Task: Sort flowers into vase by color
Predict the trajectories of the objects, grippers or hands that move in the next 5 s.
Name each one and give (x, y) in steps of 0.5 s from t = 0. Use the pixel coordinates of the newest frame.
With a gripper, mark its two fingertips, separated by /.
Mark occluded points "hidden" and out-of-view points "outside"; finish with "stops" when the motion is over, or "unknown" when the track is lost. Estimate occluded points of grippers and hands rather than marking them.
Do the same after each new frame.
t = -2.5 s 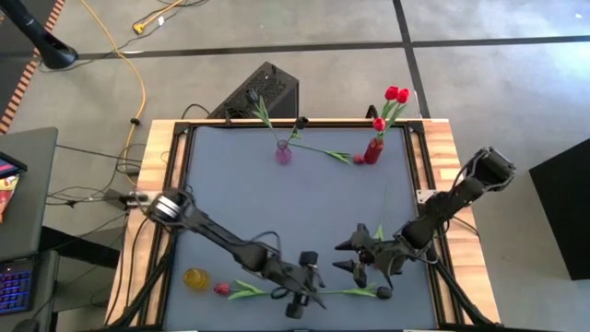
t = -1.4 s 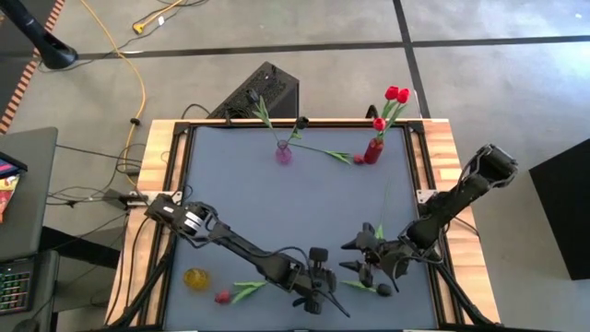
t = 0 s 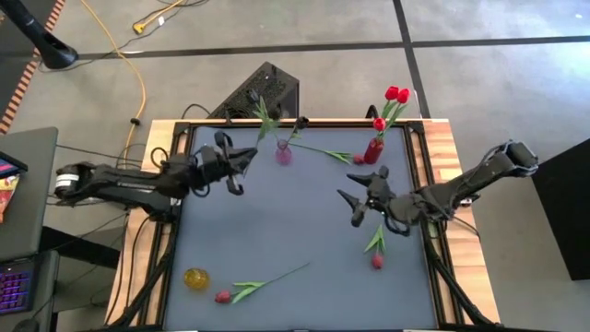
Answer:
black tulip: (265, 130) (280, 145) (296, 159) (309, 170) (309, 168) (300, 166) (298, 166) (296, 162) (276, 123) (279, 110) (281, 112)
robot's left gripper: (257, 150)/(257, 150) (283, 167)/(283, 167) (298, 181)/(298, 181) (299, 182)/(299, 182) (300, 179)/(300, 179) (304, 180)/(304, 180) (305, 183)/(305, 183) (304, 181)/(304, 181) (280, 135)/(280, 135) (282, 123)/(282, 123) (282, 125)/(282, 125)
robot's right gripper: (338, 190)/(347, 175) (313, 193)/(315, 175) (296, 202)/(296, 183) (288, 192)/(289, 175) (288, 184)/(288, 184) (298, 189)/(298, 189) (304, 192)/(304, 190) (305, 198)/(307, 182) (312, 190)/(315, 173) stops

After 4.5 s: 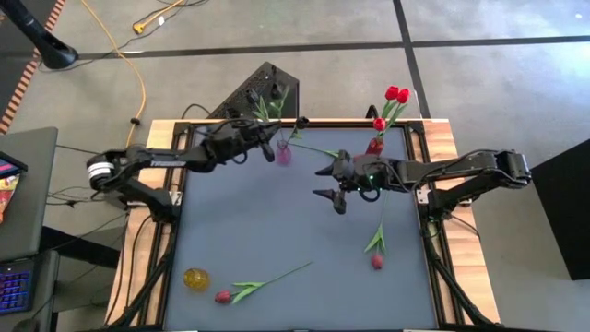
black tulip: (279, 110) (281, 112) (281, 114) (290, 125) stops
pink tulip: (379, 236) (379, 236) (379, 236) (379, 236) (379, 236) (379, 236) (379, 236) (379, 236) (361, 243) (326, 233) (300, 210)
robot's left gripper: (282, 123)/(282, 123) (282, 125)/(282, 125) (282, 128)/(282, 128) (279, 133)/(282, 138) (278, 146)/(281, 153) (277, 170)/(278, 179) (278, 185)/(277, 195) (276, 191)/(276, 200) (276, 187)/(276, 197) (279, 193)/(278, 203) (291, 210)/(287, 221)
robot's right gripper: (312, 191)/(315, 174) (312, 191)/(315, 174) (312, 193)/(315, 175) (313, 195)/(315, 177) (334, 211)/(334, 194) (377, 231)/(368, 214) (388, 228)/(376, 215) (387, 231)/(376, 223) (369, 237)/(368, 236) (328, 235)/(328, 234) (300, 217)/(300, 217)

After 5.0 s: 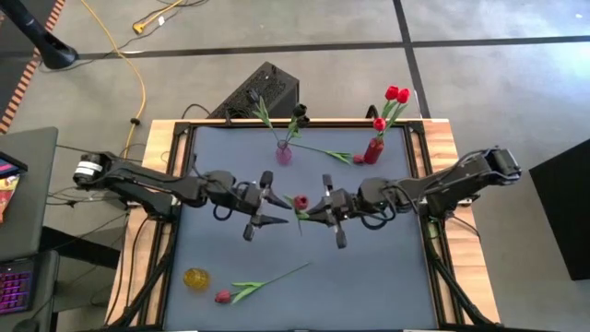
pink tulip: (300, 210) (292, 200) (293, 198) (284, 194) (222, 224) (171, 247) (159, 253) (172, 262) (184, 263) (195, 257) (199, 256)
robot's left gripper: (291, 210)/(287, 221) (296, 214)/(292, 225) (295, 217)/(294, 221) (291, 213)/(291, 213) (220, 248)/(220, 248) (185, 262)/(185, 262) (172, 267)/(172, 267) (181, 271)/(181, 271) (186, 270)/(181, 273) (189, 267)/(182, 271) (192, 244)/(187, 249)
robot's right gripper: (300, 217)/(300, 217) (293, 209)/(293, 209) (293, 208)/(293, 206) (295, 216)/(294, 208) (302, 238)/(297, 218) (300, 240)/(297, 220) (298, 232)/(298, 212) (298, 230)/(298, 211) (298, 232)/(298, 212) (303, 250)/(301, 230) (293, 253)/(293, 234)

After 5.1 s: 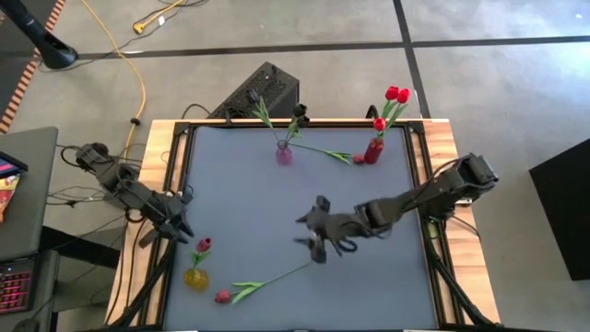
pink tulip: (333, 154) (333, 154) (333, 154) (333, 154) (333, 154) (333, 154) (329, 156) (335, 162) (341, 186) (327, 199) (303, 201)
robot's left gripper: (193, 238)/(188, 244) (195, 230)/(190, 237) (196, 228)/(192, 234) (197, 228)/(193, 233) (197, 228)/(193, 233) (197, 228)/(193, 233) (197, 228)/(193, 233) (196, 229)/(192, 234) (195, 230)/(191, 236) (197, 227)/(193, 233) (201, 196)/(199, 201)
robot's right gripper: (293, 240)/(295, 222) (303, 188)/(311, 174) (310, 159)/(320, 148) (313, 150)/(323, 140) (322, 156)/(330, 145) (328, 158)/(335, 149) (327, 157)/(327, 157) (335, 162)/(335, 162) (345, 183)/(346, 183) (338, 204)/(338, 203) (304, 200)/(304, 200)

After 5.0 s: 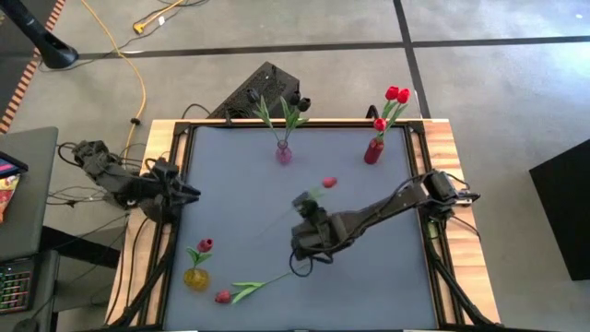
pink tulip: (303, 201) (261, 188) (246, 170) stops
robot's left gripper: (201, 196)/(199, 201) (205, 196)/(205, 200) (213, 186)/(214, 191) (236, 191)/(237, 195) (234, 188)/(234, 192) (237, 194)/(237, 198) stops
robot's right gripper: (304, 200)/(304, 200) (252, 190)/(252, 190) (246, 173)/(246, 173) (244, 176)/(244, 176) stops

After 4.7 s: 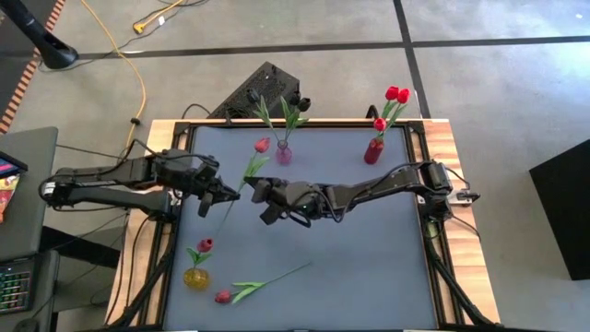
pink tulip: (246, 172) (247, 172) (229, 159) (184, 170) (155, 199) (144, 219) (145, 230) (153, 246) (159, 256) (169, 259) (177, 252)
robot's left gripper: (239, 197)/(239, 197) (240, 195)/(240, 195) (228, 177)/(228, 177) (191, 184)/(191, 184) (165, 228)/(165, 228) (155, 237)/(155, 237) (157, 249)/(157, 249) (166, 260)/(166, 260) (172, 269)/(172, 269) (181, 268)/(175, 271) (189, 256)/(179, 262)
robot's right gripper: (247, 177)/(246, 177) (246, 180)/(244, 178) (246, 187)/(243, 178) (253, 201)/(252, 188) (256, 211)/(256, 197) (257, 207)/(257, 193) (258, 202)/(259, 188) (258, 201)/(259, 187) (258, 200)/(259, 186) (258, 200)/(258, 186) (258, 208)/(258, 194)

